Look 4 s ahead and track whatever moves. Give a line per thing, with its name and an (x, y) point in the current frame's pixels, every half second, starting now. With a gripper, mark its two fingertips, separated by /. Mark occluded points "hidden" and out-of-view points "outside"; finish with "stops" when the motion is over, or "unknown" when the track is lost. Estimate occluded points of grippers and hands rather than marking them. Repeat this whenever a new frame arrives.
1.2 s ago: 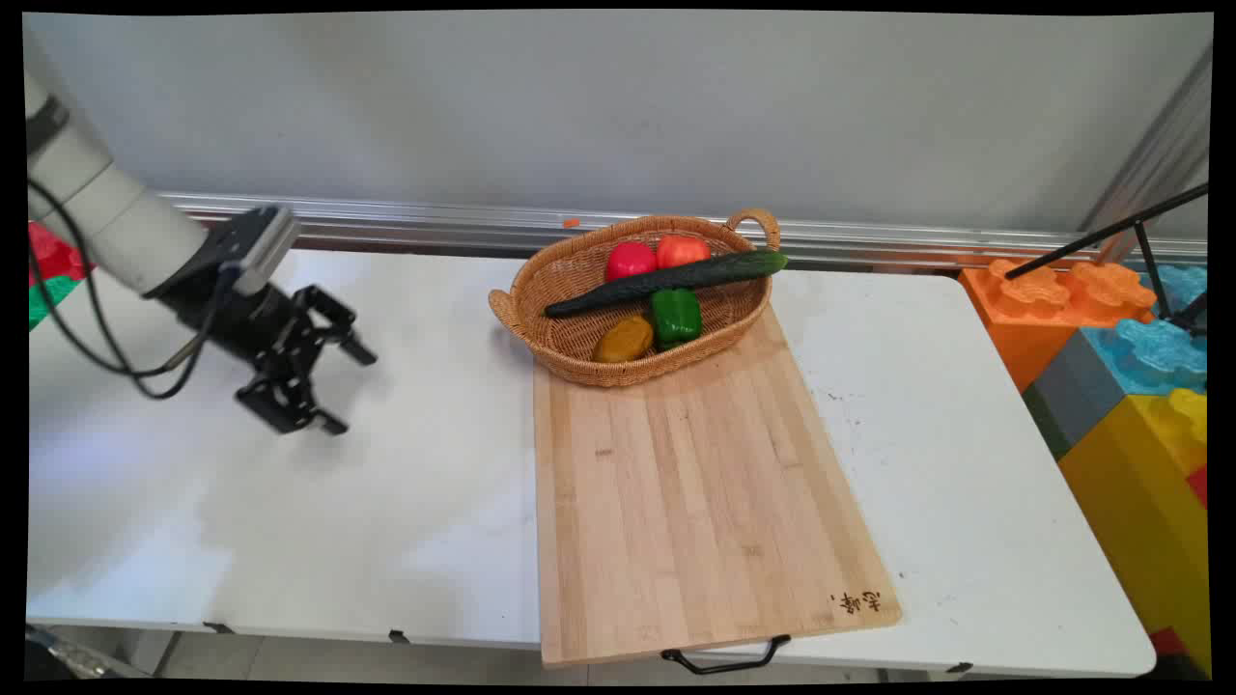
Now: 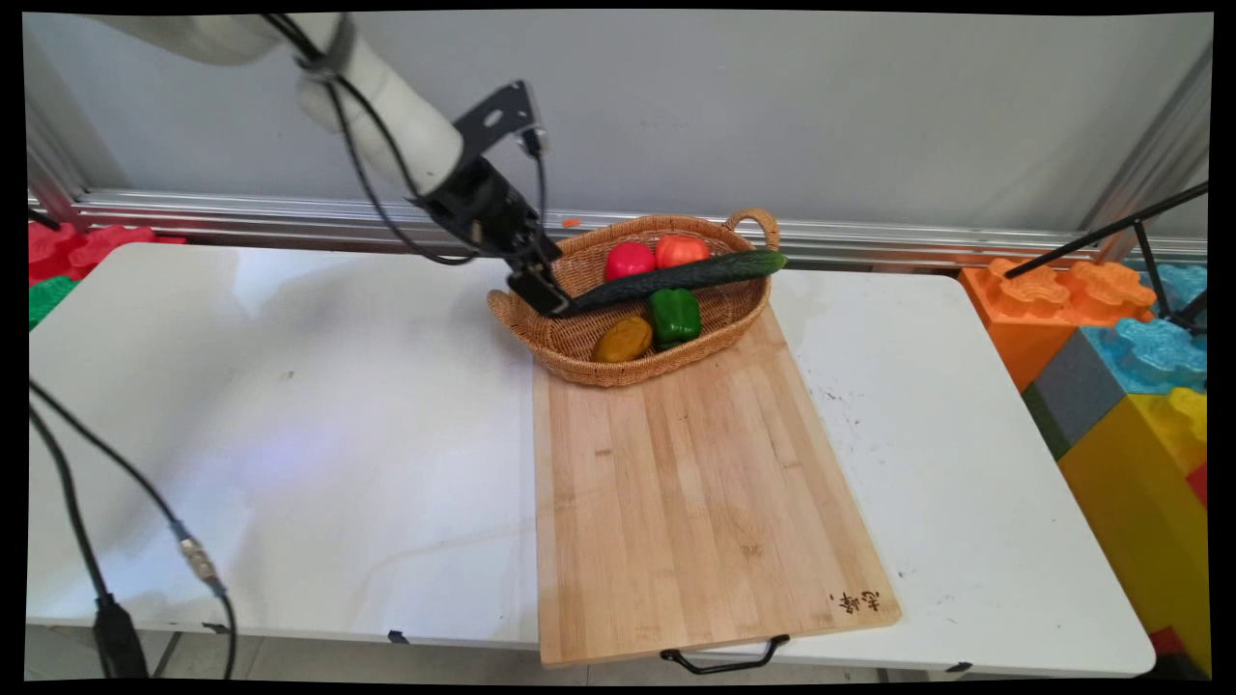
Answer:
yellow-brown potato: (624, 342) (624, 342) (624, 342) (621, 342) (619, 336) (638, 311) (670, 276) (697, 327) (724, 400)
robot gripper: (564, 309)/(558, 255) (600, 326)/(585, 281) (636, 343)/(611, 306) (651, 347)/(624, 322) (646, 341)/(623, 318) (663, 315)/(641, 292) (697, 276)/(674, 253) (728, 339)/(706, 310) (751, 419)/(730, 388)

